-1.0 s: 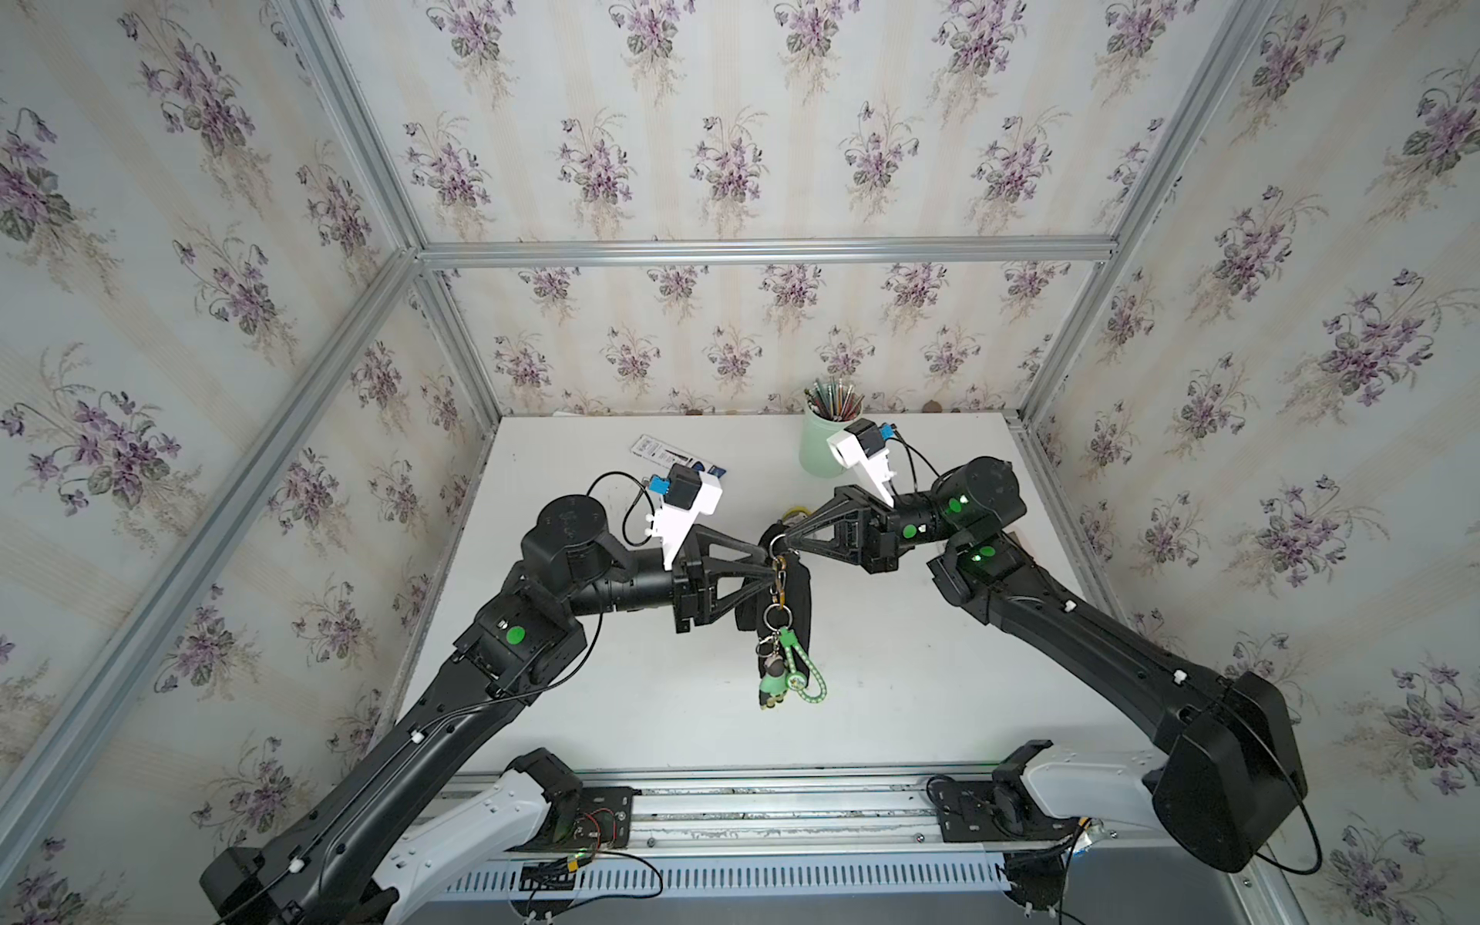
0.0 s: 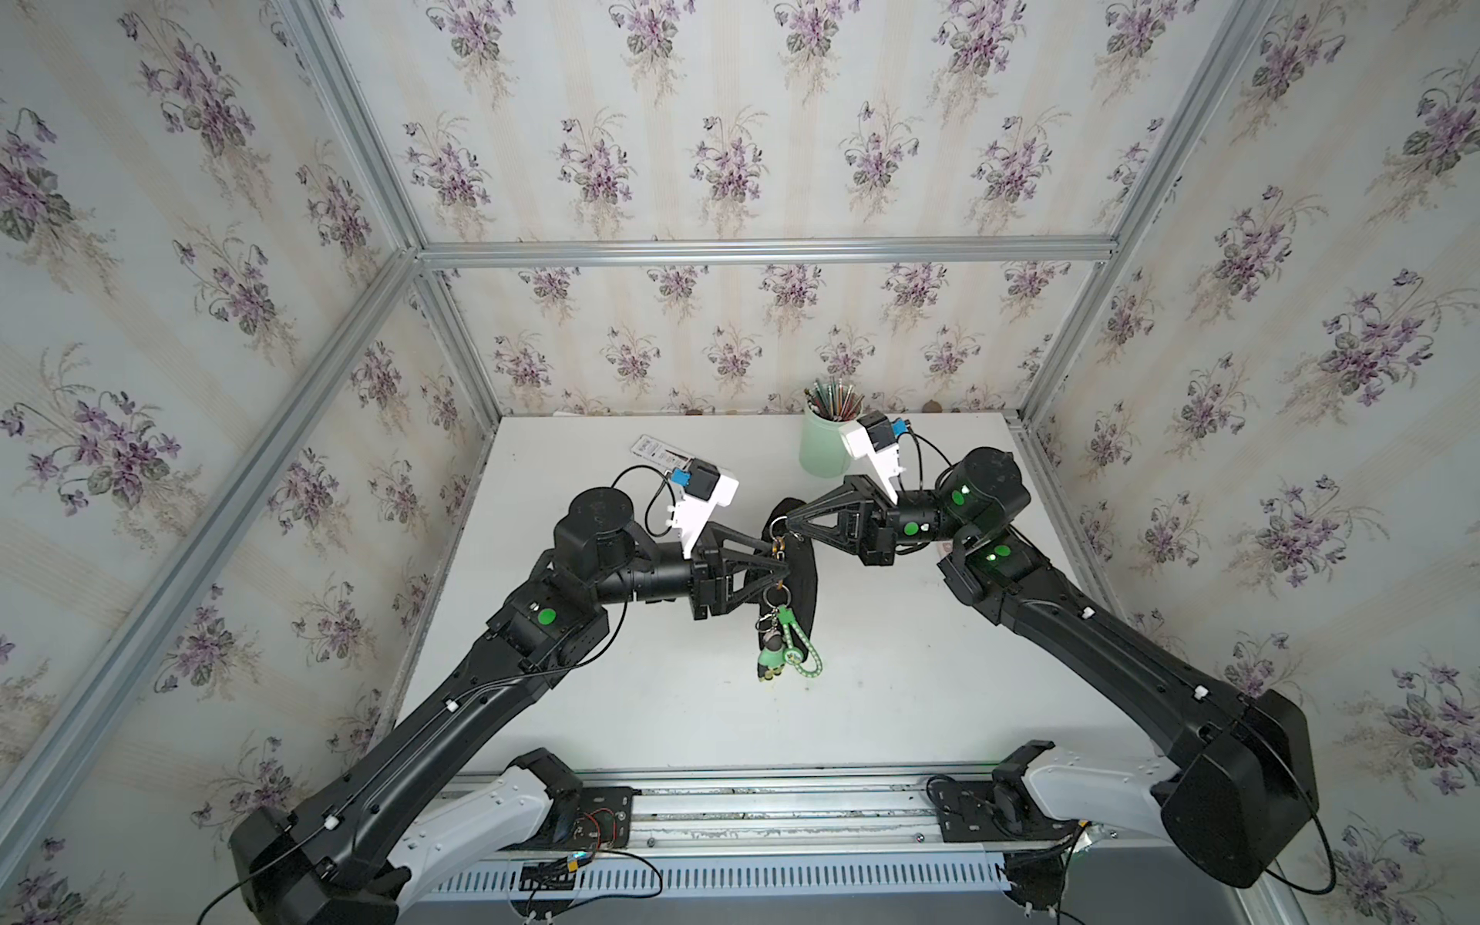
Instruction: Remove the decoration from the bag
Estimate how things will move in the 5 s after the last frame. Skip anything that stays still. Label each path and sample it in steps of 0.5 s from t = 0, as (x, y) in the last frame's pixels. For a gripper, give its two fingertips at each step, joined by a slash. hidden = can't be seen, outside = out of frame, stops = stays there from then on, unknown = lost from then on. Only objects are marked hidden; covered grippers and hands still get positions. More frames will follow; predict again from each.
black fabric bag: (786, 573) (779, 570) (772, 566) (769, 568) (772, 564) (799, 579) (826, 593) (841, 594) (815, 571) stops
green keychain charm: (784, 629) (795, 626) (793, 625) (792, 628) (789, 631) (777, 622) (765, 612) (747, 595) (718, 581) (696, 601) (703, 609)
robot's left gripper: (776, 553)/(786, 571) (780, 556)/(785, 564) (779, 558)/(782, 564) (780, 561)/(783, 565) (782, 562)/(784, 567) (779, 561)/(782, 565) (769, 547)/(770, 548) (757, 538)/(757, 538) (718, 546)/(718, 546) (699, 546)/(714, 544) (686, 548)/(704, 546)
robot's right gripper: (789, 521)/(788, 519) (793, 520)/(792, 519) (791, 530)/(791, 528) (799, 548)/(798, 546) (807, 563)/(806, 561) (811, 571)/(810, 568) (832, 548)/(831, 546) (826, 520)/(825, 519) (827, 502)/(827, 501) (837, 504)/(838, 503) (848, 498)/(849, 497)

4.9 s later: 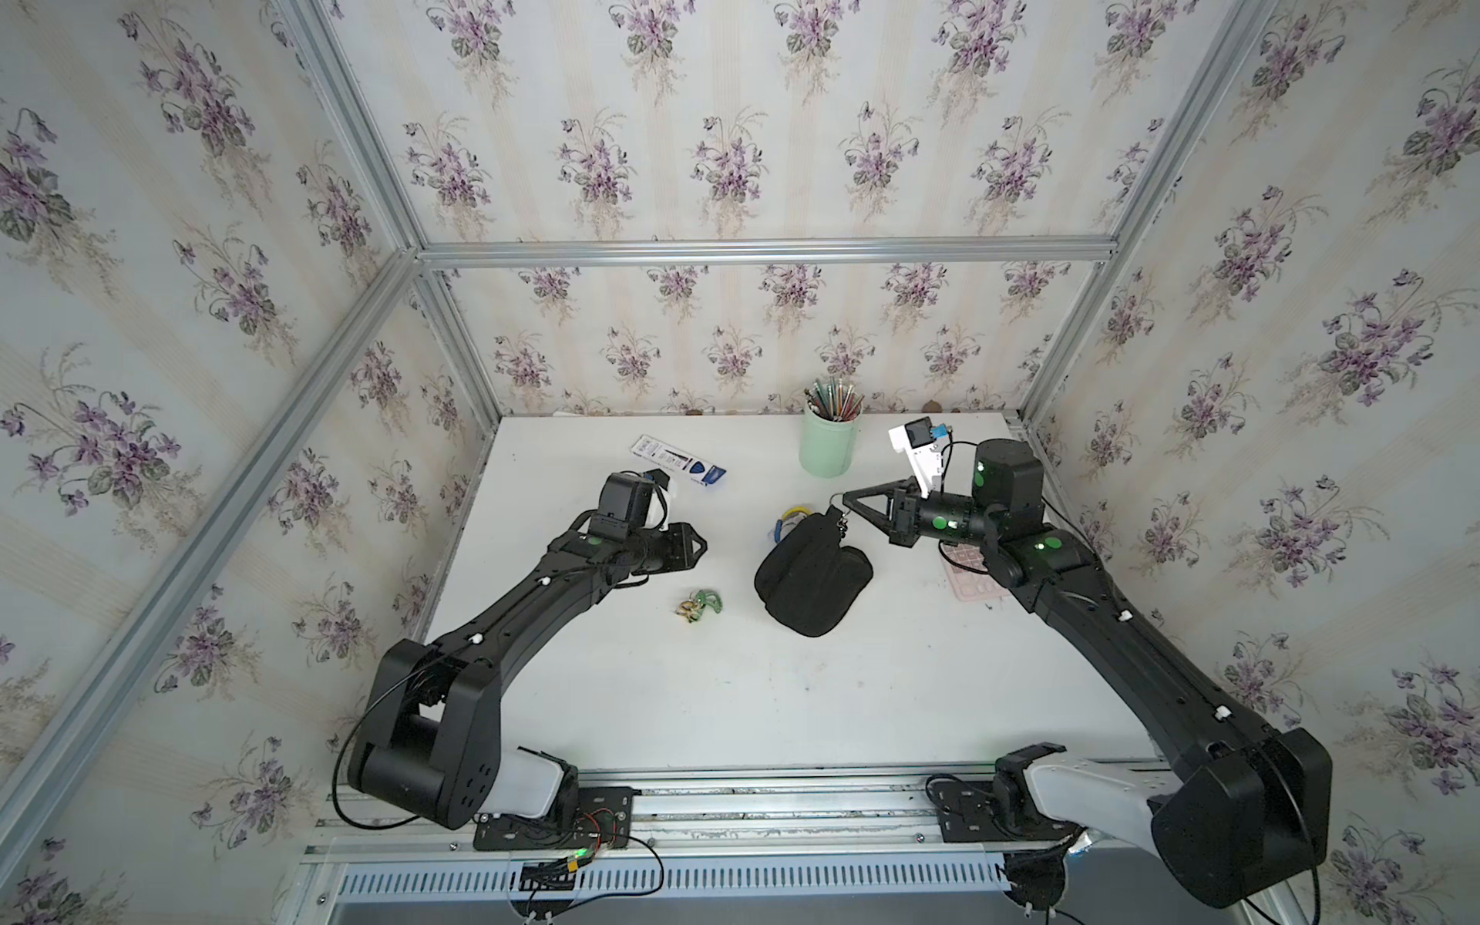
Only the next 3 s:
black fabric bag: (812, 576) (837, 573) (890, 592) (897, 592) (881, 592) stops
green keychain charm: (698, 606) (733, 627) stops
robot's left gripper: (688, 550)/(706, 547) (679, 534)/(697, 533) (676, 542)/(695, 540) (670, 547)/(690, 546) (655, 532)/(676, 532) (563, 525)/(612, 519) (550, 543)/(605, 541)
robot's right gripper: (845, 498)/(846, 498) (881, 508)/(882, 508) (871, 531)/(872, 531) (839, 516)/(841, 516) (818, 514)/(836, 517) (866, 484)/(914, 482) (950, 526)/(1008, 537)

